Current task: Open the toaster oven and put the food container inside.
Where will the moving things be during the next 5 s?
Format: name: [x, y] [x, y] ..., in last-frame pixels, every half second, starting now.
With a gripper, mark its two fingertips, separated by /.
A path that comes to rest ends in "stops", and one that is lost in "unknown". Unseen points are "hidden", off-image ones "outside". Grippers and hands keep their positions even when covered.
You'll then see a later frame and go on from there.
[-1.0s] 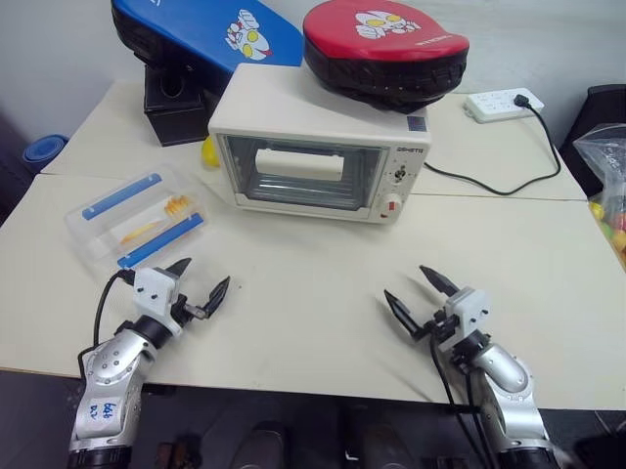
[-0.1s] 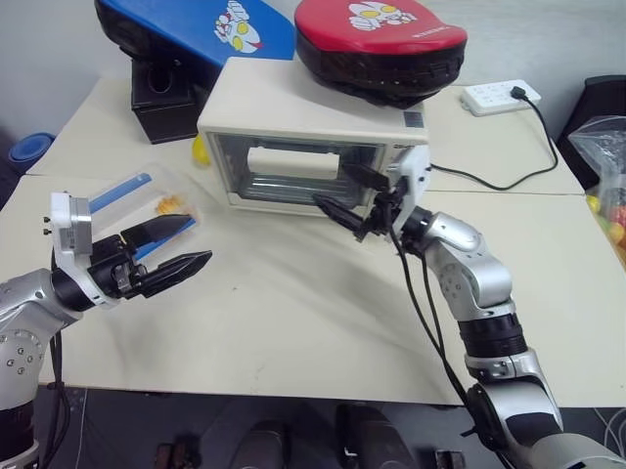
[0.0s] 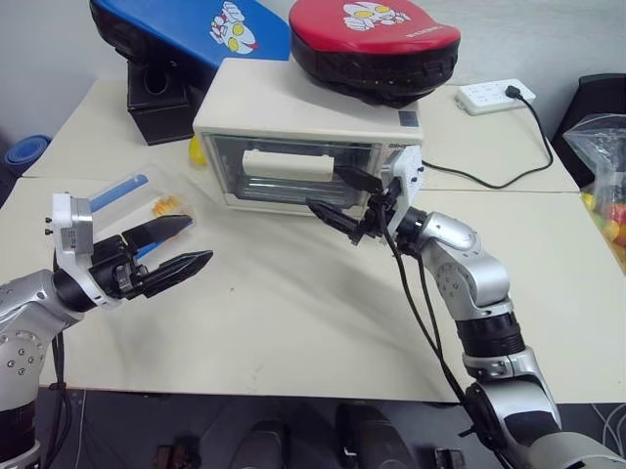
toaster oven glass door with white handle: [297, 173] [290, 214] [295, 236] [295, 247] stops
clear food container with blue clips and fries: [139, 220] [139, 220] [139, 220] [139, 220] [139, 220] [139, 220] [135, 218] [142, 212] [258, 221] [280, 226] [292, 204]
left gripper: [193, 218]/[213, 252] [194, 168]/[203, 180] [235, 204]/[239, 209] [241, 245]/[244, 248] [2, 293]/[46, 272] [72, 216]/[77, 224] [96, 234]/[100, 241] [97, 224]/[98, 230] [206, 213]/[209, 219] [187, 199]/[200, 209] [216, 224]/[222, 232]
right gripper: [334, 168]/[305, 199] [330, 228]/[309, 272] [361, 275]/[344, 317] [393, 276]/[375, 316] [365, 225]/[343, 274] [354, 233]/[336, 283] [359, 231]/[339, 280] [364, 240]/[344, 287] [367, 254]/[347, 299] [357, 280]/[343, 315] [339, 261]/[333, 276]

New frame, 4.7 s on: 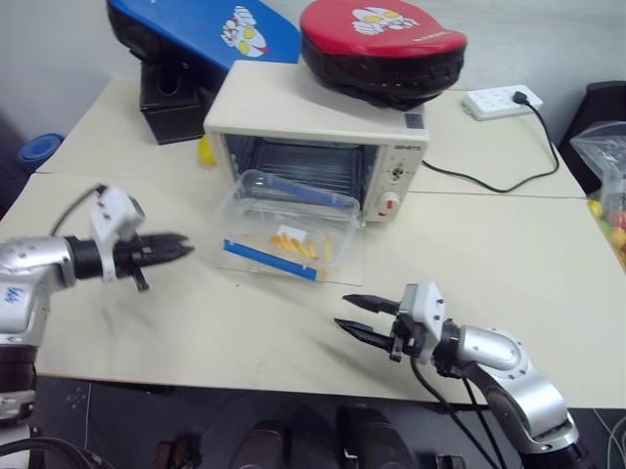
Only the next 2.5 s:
toaster oven glass door with white handle: [295, 247] [295, 247] [295, 247] [292, 247] [290, 216] [295, 170]
clear food container with blue clips and fries: [288, 225] [294, 191] [295, 171] [290, 173] stops
left gripper: [188, 236]/[195, 248] [235, 215]/[240, 221] [248, 209]/[254, 216] [218, 226]/[227, 252] [197, 237]/[210, 279] [180, 251]/[202, 289]
right gripper: [342, 297]/[334, 319] [337, 237]/[333, 247] [343, 207]/[341, 210] [355, 235]/[353, 239] [357, 224]/[355, 228] [376, 188]/[373, 191]

